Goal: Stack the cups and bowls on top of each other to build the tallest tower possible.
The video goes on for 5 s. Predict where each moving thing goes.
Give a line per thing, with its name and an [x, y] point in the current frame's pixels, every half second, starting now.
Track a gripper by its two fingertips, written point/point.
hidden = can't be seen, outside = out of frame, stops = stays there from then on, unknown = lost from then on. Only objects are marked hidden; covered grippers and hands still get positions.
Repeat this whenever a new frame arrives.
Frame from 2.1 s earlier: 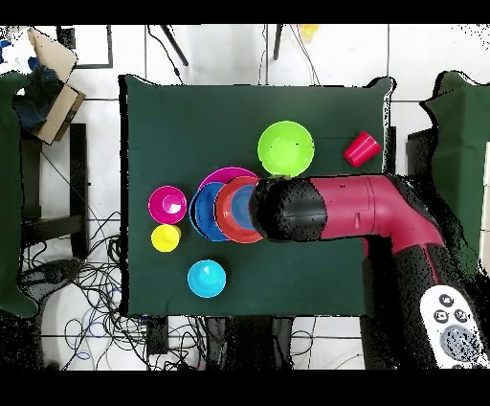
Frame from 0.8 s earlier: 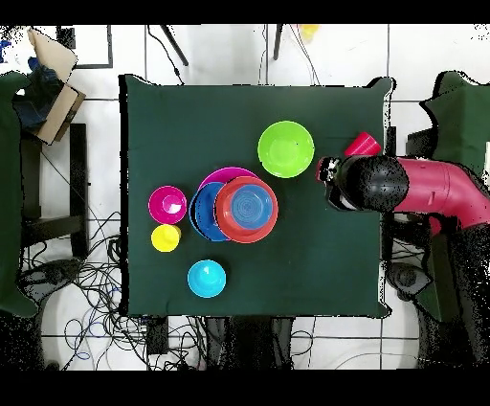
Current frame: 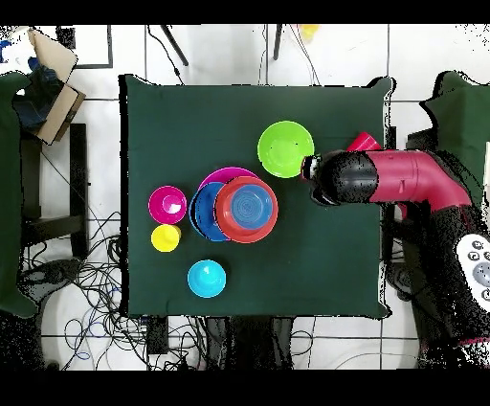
gripper: [314, 163]/[331, 165] [307, 130]/[323, 133] [307, 110]/[322, 113] [306, 118]/[320, 121] [300, 124]/[314, 126] [297, 127]/[312, 130] [297, 129]/[312, 131] [299, 128]/[314, 130] [297, 130]/[312, 132] [302, 129]/[316, 131] [301, 135]/[315, 136]

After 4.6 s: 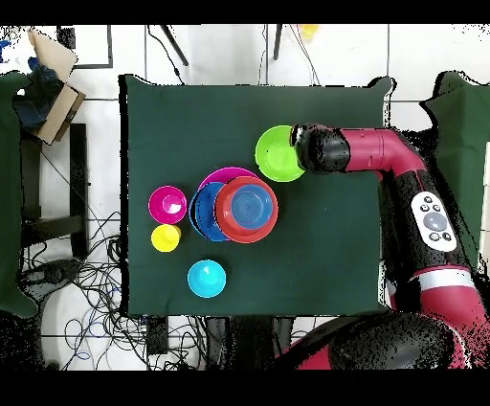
green bowl: [283, 153] [284, 151] [287, 143] [285, 139] [282, 140] [272, 147] [256, 154] [252, 174] [252, 194] [252, 210] [248, 217]
gripper: [302, 130]/[317, 132] [300, 137]/[314, 138] [305, 137]/[312, 138] [308, 135]/[309, 135] [307, 141]/[307, 141] [298, 140]/[298, 140] [281, 148]/[281, 148] [281, 175]/[281, 175] [281, 193]/[281, 193] [279, 210]/[279, 210] [274, 217]/[274, 217]

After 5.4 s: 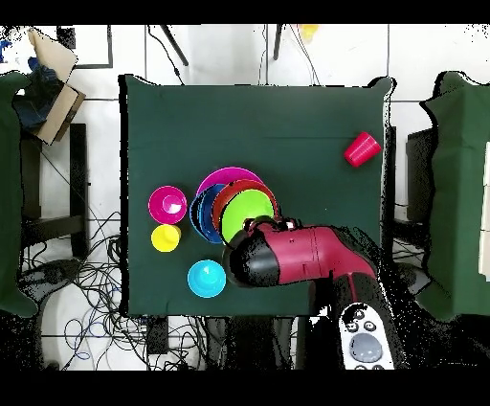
green bowl: [248, 218] [250, 215] [254, 206] [257, 194] [255, 185] [295, 169] [286, 172] [291, 172] stops
gripper: [276, 218]/[276, 218] [278, 214]/[278, 214] [285, 205]/[285, 205] [276, 188]/[294, 190] [274, 179]/[292, 181] [273, 177]/[292, 179] [258, 181]/[276, 182] [251, 184]/[268, 185] [294, 159]/[311, 163] [333, 164]/[348, 170] [315, 167]/[330, 172]

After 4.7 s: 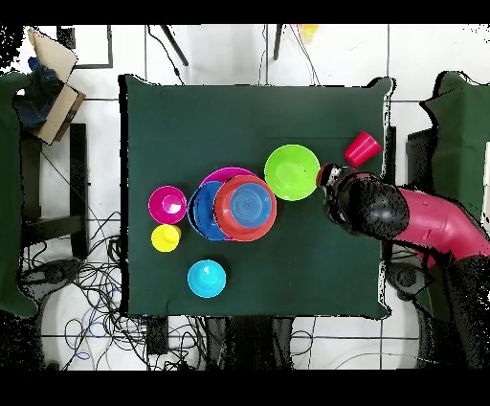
gripper: [330, 167]/[345, 173] [309, 167]/[324, 171] [293, 168]/[309, 170] [289, 162]/[304, 164] [289, 154]/[303, 157] [295, 147]/[309, 150] [310, 133]/[326, 136] [320, 134]/[336, 138] [324, 150]/[338, 154] [319, 155]/[333, 157] [298, 155]/[313, 156]

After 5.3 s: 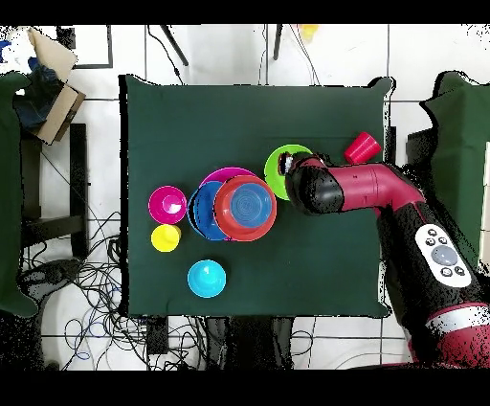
green bowl: [292, 172] [292, 172] [292, 172] [292, 172] [302, 195] [305, 192] [311, 189] [310, 187] [300, 170] [300, 177] [297, 175]
gripper: [290, 152]/[305, 152] [300, 144]/[315, 144] [310, 154]/[325, 153] [310, 179]/[324, 180] [308, 193]/[321, 193] [316, 190]/[321, 190] [322, 191]/[322, 191] [330, 213]/[330, 213] [337, 214]/[337, 214] [327, 205]/[342, 206] [324, 200]/[339, 201]

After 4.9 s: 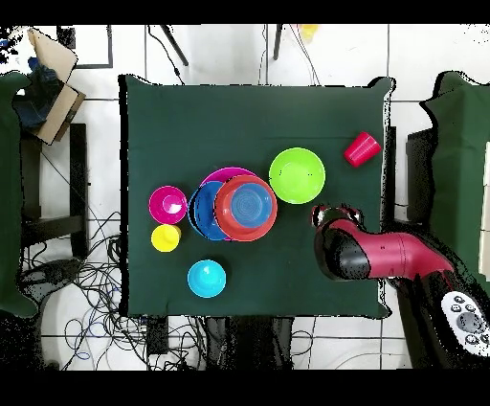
green bowl: [297, 175] [297, 175] [297, 175] [297, 175] [297, 175] [297, 175] [297, 175] [298, 177] [305, 183] [308, 184] [300, 178]
gripper: [324, 201]/[339, 202] [323, 199]/[338, 200] [320, 197]/[336, 198] [315, 188]/[330, 190] [312, 174]/[327, 175] [314, 169]/[329, 171] [315, 171]/[330, 173] [309, 178]/[324, 178] [304, 190]/[318, 191] [302, 193]/[316, 193] [308, 190]/[322, 190]

